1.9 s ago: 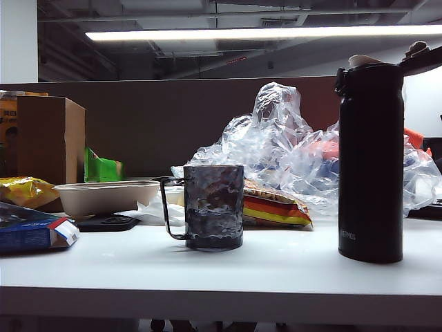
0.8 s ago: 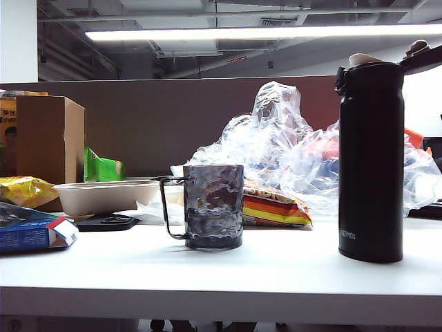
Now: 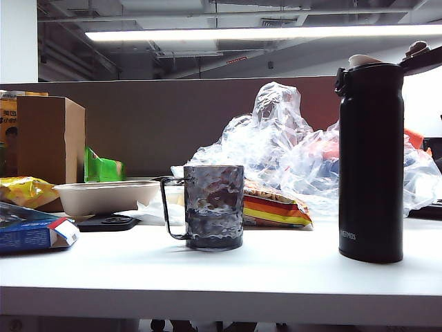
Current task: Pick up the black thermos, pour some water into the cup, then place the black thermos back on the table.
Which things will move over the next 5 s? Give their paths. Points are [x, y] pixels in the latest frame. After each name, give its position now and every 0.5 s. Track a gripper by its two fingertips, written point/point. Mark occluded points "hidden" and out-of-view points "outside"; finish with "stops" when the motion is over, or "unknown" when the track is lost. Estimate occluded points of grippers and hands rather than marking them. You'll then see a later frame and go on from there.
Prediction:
black thermos: [372, 158] [372, 158] [372, 158] [372, 158] [372, 158] [372, 158] [372, 158] [372, 158] [371, 158] [322, 108] [283, 99]
robot's left gripper: outside outside outside [149, 16]/outside [150, 38]/[189, 5] [157, 49]/[195, 17] [161, 68]/[200, 38] [161, 68]/[200, 39] [161, 69]/[200, 40] [149, 72]/[190, 49] [165, 133]/[206, 121]
robot's right gripper: outside outside [399, 39]/outside [399, 111]/outside [403, 137]/outside [396, 131]/outside [374, 155]/[438, 155] [352, 172]/[413, 170] [329, 166]/[387, 165] [288, 120]/[323, 118] [266, 135]/[281, 109]

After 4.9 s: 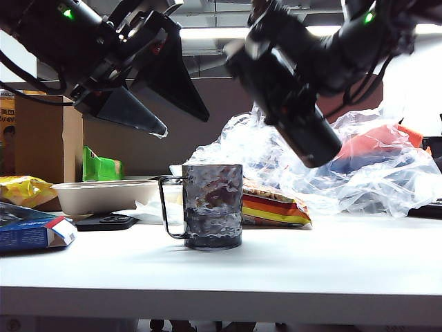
black thermos: [284, 97] [275, 108] [275, 113] [272, 115] [269, 116] [269, 115] [269, 115] [275, 111] [293, 91] [332, 108] [342, 141]
robot's left gripper: [167, 133]/[207, 121] [160, 139]/[201, 129] [155, 142]/[196, 135] [154, 142]/[196, 135] [153, 142]/[195, 135] [153, 141]/[195, 135] [153, 141]/[195, 135] [156, 136]/[198, 129] [161, 127]/[202, 118] [167, 91]/[208, 74] [168, 91]/[208, 75]
robot's right gripper: [266, 121]/[284, 97] [274, 148]/[273, 114] [271, 145]/[274, 112] [277, 140]/[266, 105] [278, 139]/[265, 105] [278, 139]/[265, 104] [278, 138]/[265, 104] [268, 137]/[274, 105] [255, 128]/[280, 114] [312, 123]/[351, 124] [315, 152]/[354, 152]

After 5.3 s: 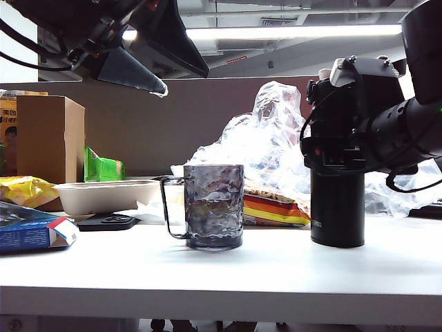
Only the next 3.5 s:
robot's left gripper: [168, 91]/[208, 75] [167, 87]/[207, 71] outside outside [28, 123]/[29, 122] [24, 128]/[25, 127] outside outside
robot's right gripper: [309, 164]/[348, 164] [306, 164]/[361, 165] outside outside outside outside outside outside

